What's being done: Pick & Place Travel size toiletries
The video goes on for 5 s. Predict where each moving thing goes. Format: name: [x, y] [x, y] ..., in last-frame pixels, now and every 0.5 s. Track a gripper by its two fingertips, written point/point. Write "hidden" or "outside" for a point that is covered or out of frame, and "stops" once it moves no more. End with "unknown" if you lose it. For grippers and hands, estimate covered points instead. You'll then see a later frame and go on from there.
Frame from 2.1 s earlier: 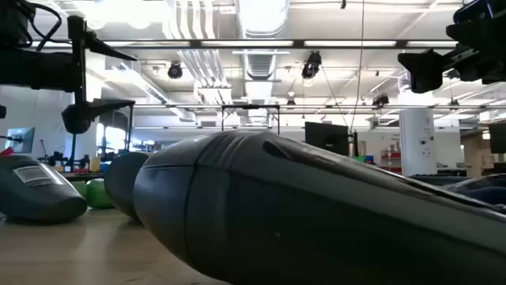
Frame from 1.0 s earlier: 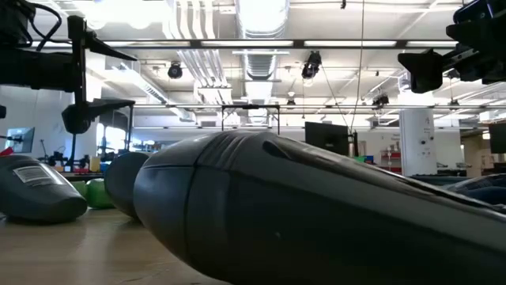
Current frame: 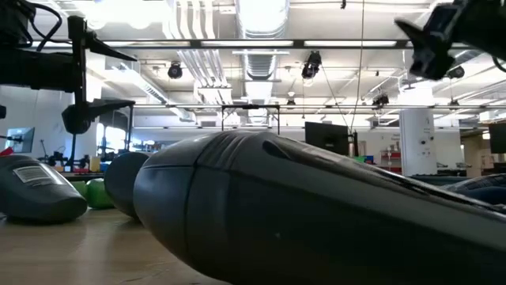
dark blue toiletry tube: [481, 188] [481, 188] [481, 188] [481, 188] [481, 188] [481, 188] [481, 188] [481, 188] [476, 178] [417, 131] [349, 107]
robot's right gripper: outside/[391, 21] outside [366, 9]/[365, 54] [400, 31]/[389, 81] [451, 20]/[445, 92] [482, 87]/[470, 138] [489, 160]/[440, 167] outside/[453, 201] [488, 203]/[461, 201] [414, 119]/[416, 125] [332, 125]/[342, 133]

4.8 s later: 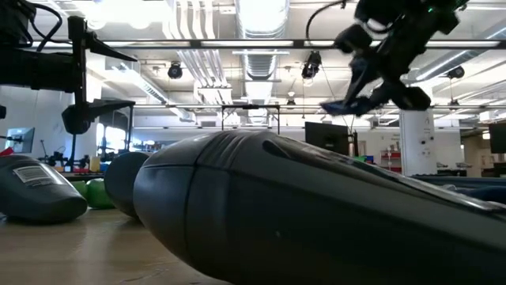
robot's left gripper: [131, 109]/[137, 69] [131, 109]/[137, 69] [131, 108]/[137, 68] [115, 108]/[130, 69] [42, 109]/outside outside outside outside outside [127, 106]/[149, 91] [154, 137]/[171, 129]
robot's right gripper: [346, 110]/[355, 117] [324, 136]/[335, 143] [313, 128]/[333, 141] [315, 117]/[339, 131] [318, 117]/[341, 131] [320, 118]/[339, 130] [321, 119]/[339, 130] [323, 120]/[341, 131] [325, 108]/[340, 121] [331, 107]/[342, 118] [332, 108]/[342, 118]

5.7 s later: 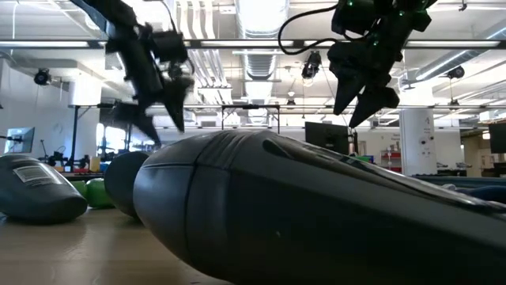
gray bottle with barcode label: [33, 191] [33, 191] [33, 191] [38, 193] [85, 118] [125, 121] [142, 142] hidden hidden hidden hidden
gray bottle with rounded cap: [138, 186] [138, 186] [138, 186] [138, 186] [138, 186] [138, 186] [138, 186] [138, 186] [138, 186] [131, 186] [117, 186]
robot's left gripper: [161, 142]/[183, 131] [97, 92]/[43, 69] [66, 164]/outside [32, 216]/outside [71, 121]/[71, 110] [130, 134]/[150, 128] [142, 159]/[165, 153] [171, 117]/[188, 101] [125, 147]/[151, 133] [131, 175]/[164, 180] [109, 206]/[135, 215]
robot's right gripper: [336, 115]/[350, 127] [338, 117]/[352, 130] [342, 120]/[357, 131] [344, 120]/[357, 131] [344, 121]/[355, 130] [335, 116]/[347, 127] [334, 116]/[349, 128] [344, 120]/[358, 132] [347, 121]/[359, 132] [361, 126]/[370, 135] [362, 126]/[369, 135]

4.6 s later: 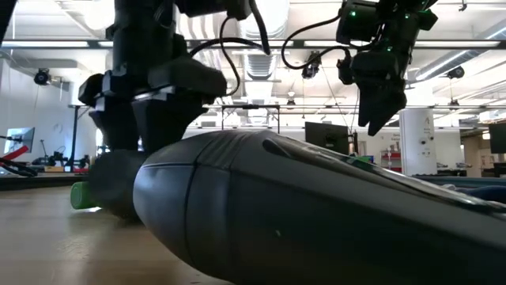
gray bottle with rounded cap: [129, 186] [114, 186] stops
small green bottle: [100, 195] hidden [181, 134] hidden hidden hidden hidden hidden hidden hidden hidden
small green bottle: hidden hidden hidden hidden hidden hidden [330, 146] [315, 132] [288, 109] [262, 87] hidden
robot's left gripper: [128, 183]/[161, 189] [110, 213]/[135, 221] [175, 146]/[194, 142] [204, 150]/[221, 146] [203, 151]/[226, 143] [200, 95]/[211, 77] [197, 84]/[189, 66] [245, 49]/[236, 58] [279, 51]/[273, 68] [269, 56]/[266, 63] [210, 75]/[218, 75]
robot's right gripper: [361, 126]/[370, 135] [361, 126]/[368, 135] [361, 125]/[368, 133] [363, 123]/[368, 133] [365, 102]/[354, 120] [372, 176]/[357, 176] [370, 200]/[363, 199] [326, 97]/[324, 111] [293, 61]/[291, 77] [289, 58]/[287, 77] [291, 59]/[298, 75]

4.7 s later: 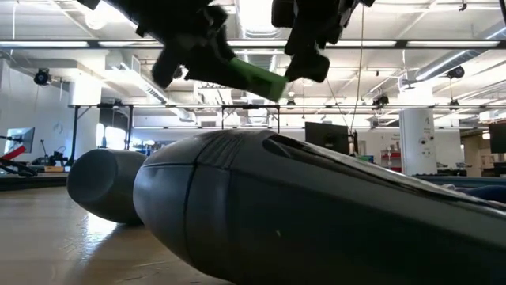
blue disposable razor: [486, 196] [486, 196] [486, 196] [486, 196] [486, 196] [486, 196] [405, 107] hidden hidden hidden hidden
robot's left gripper: [249, 75]/[247, 81] [197, 108]/[207, 104] [201, 144]/[218, 140] [208, 113]/[228, 106] [187, 63]/[197, 52] [180, 51]/[189, 39] [174, 58]/[181, 49] [162, 84]/[162, 68] [160, 128]/[173, 96] [156, 138]/[189, 118] [113, 199]/[175, 199]
robot's right gripper: [289, 53]/[288, 78] [301, 60]/[311, 78] [372, 98]/[370, 120] [419, 110]/[441, 138] [451, 182]/[490, 193] outside [388, 112]/[389, 112] [277, 135]/[278, 136] [270, 139]/[288, 147] [321, 109]/[342, 116] [360, 98]/[376, 109]

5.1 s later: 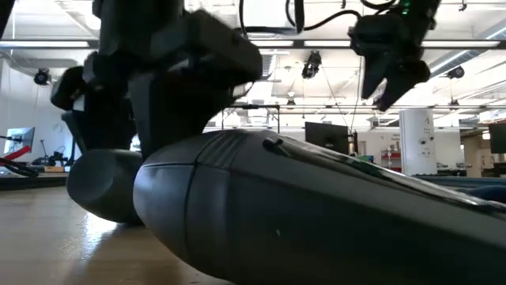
large dark gray bottle: [336, 215] [336, 215] [336, 215] [336, 215] [336, 215] [336, 215] [336, 215] [341, 217] [332, 214] [233, 22] [204, 17]
gray bottle with rounded cap: [117, 186] [145, 113] [159, 125] [161, 153] stops
robot's left gripper: [114, 208]/[168, 212] [141, 109]/[160, 109] [158, 134]/[175, 128] [165, 125]/[192, 107] [169, 44]/outside [120, 56]/outside [82, 60]/outside [63, 72]/outside [59, 82]/outside [76, 44]/outside outside
robot's right gripper: [365, 100]/[381, 111] [338, 102]/[356, 113] [313, 107]/[336, 115] [330, 112]/[348, 121] [429, 95]/[423, 113] outside/[458, 49] [423, 58]/[384, 141] [332, 270]/[359, 256] [297, 265]/[312, 240] [225, 22]/[249, 73] [205, 2]/[217, 40]

